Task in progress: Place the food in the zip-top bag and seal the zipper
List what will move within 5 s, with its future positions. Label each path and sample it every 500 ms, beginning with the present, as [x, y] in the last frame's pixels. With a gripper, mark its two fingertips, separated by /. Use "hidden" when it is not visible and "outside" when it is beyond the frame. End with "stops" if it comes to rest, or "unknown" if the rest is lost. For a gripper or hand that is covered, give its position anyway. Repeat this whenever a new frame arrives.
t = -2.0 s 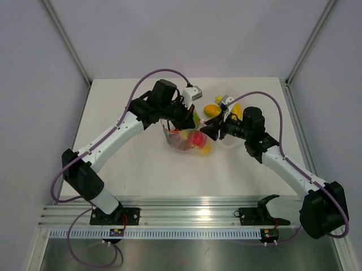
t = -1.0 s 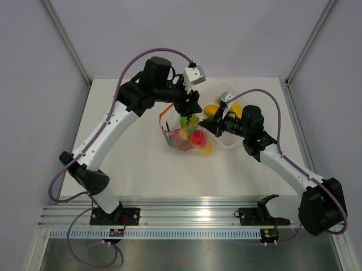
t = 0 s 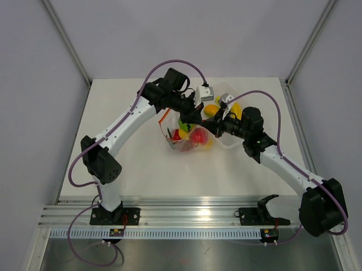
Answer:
clear zip-top bag with orange zipper: [184, 132] [183, 132] [181, 134] [179, 135] [173, 137] [168, 137] [169, 137] [170, 138] [171, 137] [171, 137] [174, 134]
green toy watermelon: [187, 124] [184, 127] [178, 130] [172, 133] [163, 134] [158, 135] [160, 136] [161, 137] [162, 136] [162, 135] [166, 131]
red apple: [199, 136] [199, 134] [195, 135] [192, 135] [184, 135] [180, 133] [181, 132] [182, 132] [184, 133] [184, 133] [188, 131]
yellow bell pepper: [205, 143] [205, 141] [199, 143] [193, 144] [185, 145] [181, 144] [182, 143] [183, 143] [184, 142] [183, 142] [188, 140]
yellow lemon: [184, 133] [184, 135] [181, 136] [178, 138] [171, 138] [167, 138] [169, 136] [170, 136] [171, 135] [171, 135] [175, 132]
purple grapes: [186, 145] [184, 144] [180, 146] [176, 148] [168, 149] [165, 149] [168, 149] [169, 148] [170, 147] [169, 147] [173, 144]
dark red round fruit: [176, 135] [175, 138] [169, 142] [163, 145] [155, 148] [152, 150] [155, 150] [155, 150] [156, 149] [155, 148] [159, 143]
green onion: [170, 136] [169, 137] [166, 139] [162, 140] [154, 141] [150, 142] [152, 142] [153, 142] [154, 141] [155, 140] [157, 136]
robot's left gripper: [202, 123]/[202, 123] [192, 123]/[192, 124] [175, 127]/[175, 127] [167, 125]/[168, 126] [148, 125]/[148, 125] [143, 126]/[144, 127] [145, 127]/[146, 128] [147, 127]/[148, 128] [149, 127]/[150, 128] [149, 126]/[150, 127] [145, 120]/[150, 123]
robot's right gripper: [201, 122]/[201, 122] [203, 118]/[203, 118] [205, 114]/[205, 114] [207, 115]/[207, 115] [214, 114]/[214, 114] [217, 114]/[217, 114] [187, 123]/[194, 113] [169, 130]/[174, 117] [166, 124]/[166, 124] [168, 123]/[168, 123] [173, 121]/[173, 121]

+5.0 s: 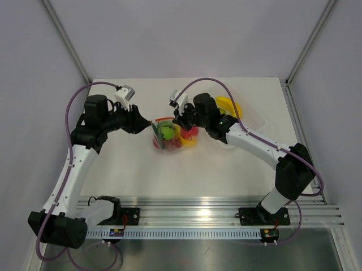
clear zip-top bag with orange zipper: [175, 133] [173, 136] [173, 140] [177, 158] [181, 174] [181, 174] [180, 174] [182, 166] [186, 153] [183, 147] [180, 146]
green toy watermelon: [166, 130] [166, 134] [166, 142] [169, 160] [173, 176] [173, 176] [171, 176] [175, 170] [181, 161] [177, 156] hidden
red apple: [189, 131] [189, 133] [189, 137] [192, 153] [195, 169] [195, 169] [193, 170] [192, 160] [191, 141] [189, 137] [191, 136]
yellow bell pepper: [188, 140] [189, 140] [188, 142] [188, 147] [189, 152] [189, 152] [190, 154] [190, 146] [189, 131] [191, 128] [198, 130]
yellow lemon: [175, 132] [175, 133] [174, 133] [177, 148] [180, 165] [180, 165] [179, 165] [180, 158] [182, 146] [179, 141] hidden
purple grapes: [173, 143] [174, 144] [175, 148] [176, 152] [178, 156] [178, 156] [178, 155] hidden hidden hidden hidden
dark red round fruit: [159, 142] [162, 143] hidden hidden [165, 155] [165, 155] [166, 154] hidden hidden hidden hidden
green onion: [158, 135] [157, 139] [156, 145] [162, 157] [169, 168] [169, 168] [168, 167] [171, 165] [177, 164] hidden hidden
robot's left gripper: [145, 120]/[150, 122] [141, 114]/[147, 116] [140, 112]/[147, 114] [146, 119]/[153, 121] [149, 134]/[155, 136] [149, 165]/[155, 165] [149, 165]/[155, 165] [152, 161]/[158, 162] [156, 152]/[166, 159] [175, 165]/[184, 173] [171, 153]/[182, 159]
robot's right gripper: [173, 121]/[173, 121] [172, 124]/[175, 120] [181, 117]/[195, 104] [198, 127]/[214, 117] [188, 161]/[199, 149] [196, 178]/[210, 168] [195, 186]/[201, 182] [192, 168]/[192, 168] [187, 132]/[187, 132] [185, 127]/[185, 127] [185, 128]/[185, 128]

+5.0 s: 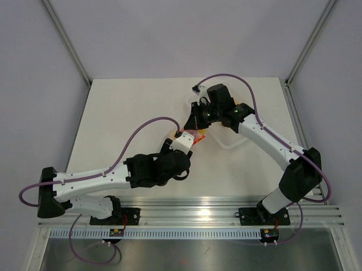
clear zip-top bag with orange zipper: [180, 146] [181, 144] [180, 140] [183, 139] [183, 139] [184, 139] [184, 139] [184, 140] [185, 141] [180, 141] [177, 150]
red apple: [191, 136] [192, 137] [191, 136] [190, 137] [190, 137] [191, 138] [191, 138] [191, 139] [192, 139] [190, 139] [190, 149]
yellow bell pepper: [199, 130] [201, 133] [204, 136] [204, 138] [205, 138] [206, 139] [206, 139] [205, 140] [207, 140] [202, 142] [191, 159]
yellow lemon: hidden [176, 135] hidden [182, 132] [182, 133] [184, 133] [184, 133] [183, 134] [185, 136] [179, 137] [175, 146]
purple grapes: hidden hidden hidden hidden hidden hidden hidden hidden hidden [178, 150] [174, 159]
green onion: hidden hidden hidden hidden [163, 145] [164, 145] [164, 145] [164, 145] [165, 147] [161, 148] [158, 155]
robot's left gripper: [171, 152]/[182, 158] [168, 148]/[175, 152] [171, 143]/[172, 143] [143, 134]/[153, 134] [144, 145]/[152, 143] [149, 142]/[158, 142] [150, 137]/[157, 141] [152, 141]/[157, 146] [160, 146]/[160, 146] [159, 139]/[159, 139] [164, 136]/[164, 136]
robot's right gripper: [185, 128]/[185, 128] [185, 128]/[185, 128] [186, 128]/[186, 128] [186, 129]/[186, 129] [186, 129]/[186, 129] [185, 129]/[185, 129] [185, 129]/[185, 129] [185, 130]/[185, 130] [185, 130]/[185, 130] [184, 127]/[192, 124] [186, 132]/[192, 120]

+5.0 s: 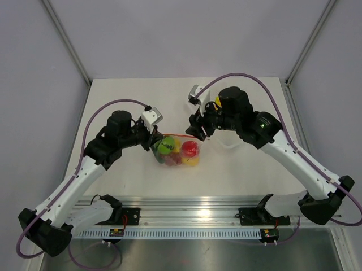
clear zip-top bag with orange zipper: [177, 150] [176, 151] [174, 152] [173, 156] [181, 174] [189, 194] [188, 195] [186, 181] [182, 154] stops
green toy watermelon: [166, 145] [166, 147] [164, 151] [165, 156] [170, 178] [181, 197] [180, 197] [179, 183] [177, 157] stops
red apple: [190, 149] [189, 147] [188, 148] [187, 150] [194, 166] [201, 183] [201, 185] [196, 170] [189, 142] stops
yellow bell pepper: [191, 159] [190, 157] [188, 156] [188, 156] [189, 163] [191, 168] [189, 168] [184, 155] [175, 131] stops
yellow lemon: [175, 146] [176, 148] [174, 149] [174, 151] [176, 164] [185, 183] [184, 184] [181, 171] [176, 146] stops
purple grapes: [174, 159] [174, 160] [174, 161] [175, 163] [177, 169] [179, 172] [178, 172] [174, 160] [167, 139] stops
dark red round fruit: [163, 157] [160, 160] hidden hidden hidden [167, 176] [165, 177] [163, 165] [160, 143] stops
green onion: [158, 155] [158, 156] [157, 159] [156, 163] [164, 177] [173, 187] [172, 187] [170, 173] [168, 147] stops
robot's left gripper: [163, 136]/[163, 136] [165, 137]/[165, 137] [165, 137]/[165, 137] [161, 132]/[167, 139] [156, 133]/[161, 138] [151, 136]/[157, 139] [155, 158]/[159, 159] [154, 156]/[158, 157] [154, 145]/[160, 146] [159, 149]/[165, 151] [159, 148]/[165, 150]
robot's right gripper: [186, 131]/[192, 120] [174, 140]/[177, 129] [171, 134]/[171, 134] [173, 132]/[173, 132] [176, 142]/[178, 135] [191, 169]/[201, 159] [194, 175]/[201, 171] [188, 148]/[188, 148] [183, 128]/[192, 126] [201, 155]/[210, 159] [193, 154]/[198, 159]

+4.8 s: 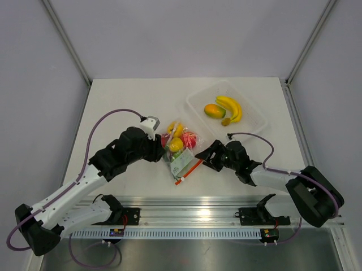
clear zip-top bag with orange zipper: [182, 152] [181, 151] [181, 151] [180, 151] [180, 151] [180, 151] [179, 149] [191, 149] [186, 154] stops
red apple: [188, 140] [188, 140] [188, 140] [188, 140] [188, 140] [188, 140] [188, 139] [203, 140] [202, 151] stops
yellow bell pepper: [175, 129] [175, 129] [175, 129] [175, 129] [175, 129] [175, 129] [175, 128] [208, 150] [201, 158] stops
yellow lemon: [176, 145] [176, 145] [176, 145] [176, 145] [176, 145] [176, 145] [175, 142] [192, 150] [189, 154] stops
purple grapes: [167, 138] [167, 138] [167, 138] [167, 138] [167, 138] [167, 138] [166, 137] [197, 161] [187, 163] stops
dark red round fruit: [160, 142] [159, 142] [158, 142] [157, 143] [157, 143] [157, 143] [156, 142] [183, 170] [169, 161] [170, 167] [169, 167]
green onion: [167, 145] [167, 145] [167, 145] [167, 145] [167, 145] [167, 145] [166, 144] [177, 163] [169, 162] stops
clear plastic basket: [227, 113] [226, 112] [225, 110] [224, 108] stops
robot's left gripper: [159, 148]/[165, 151] [158, 147]/[164, 149] [160, 149]/[166, 151] [181, 162]/[189, 169] [195, 162]/[201, 169] [192, 164]/[196, 171] [189, 163]/[189, 163] [184, 137]/[184, 137] [188, 148]/[188, 148] [187, 146]/[187, 146] [187, 145]/[187, 145]
robot's right gripper: [196, 156]/[203, 162] [190, 156]/[196, 161] [203, 156]/[212, 161] [217, 134]/[227, 139] [230, 133]/[242, 139] [237, 138]/[250, 145] [237, 139]/[250, 146] [232, 130]/[245, 132] [206, 122]/[215, 110] [198, 138]/[204, 124] [192, 147]/[195, 135]

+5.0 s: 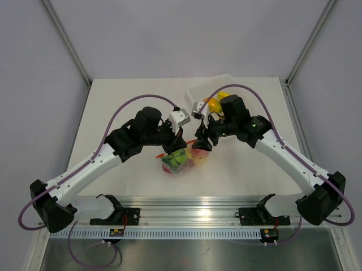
clear zip-top bag with orange zipper: [184, 155] [187, 155] [187, 148] [183, 155] [186, 153] [189, 154] [190, 155] stops
green toy watermelon: [176, 157] [178, 155] [175, 145] [173, 155] [177, 150] [179, 151] [181, 151] stops
yellow bell pepper: [199, 158] [204, 161] [203, 155] [200, 162] [207, 159] [208, 162] [208, 164] [209, 164] [209, 164] [209, 164] [211, 161]
yellow lemon: [187, 154] [189, 153] [187, 147] [185, 153] [190, 151] [191, 152] [192, 154] [193, 154] [193, 154] [193, 153] [193, 149]
purple grapes: [187, 164] [189, 166] [188, 157] [185, 166] [189, 161] [188, 163] [187, 164] [187, 164] [187, 164] [188, 164] [192, 164]
dark red round fruit: [169, 167] [173, 167] [176, 155] [176, 165] hidden hidden hidden hidden hidden hidden hidden
green onion: [169, 164] [169, 161] [167, 152] [164, 160] [167, 155] [168, 156] [169, 158] [169, 157] [170, 158] [171, 158] [174, 161]
robot's left gripper: [187, 145]/[187, 145] [183, 139]/[189, 147] [154, 119]/[169, 131] [148, 120]/[165, 129] [144, 118]/[161, 127] [158, 129]/[166, 138] [161, 140]/[164, 149] [164, 143]/[165, 144] [162, 138]/[165, 147] [164, 139]/[166, 146] [163, 143]/[163, 143]
robot's right gripper: [192, 147]/[195, 135] [193, 140]/[193, 140] [190, 141]/[190, 141] [191, 150]/[191, 150] [189, 143]/[189, 143] [192, 144]/[192, 144] stops

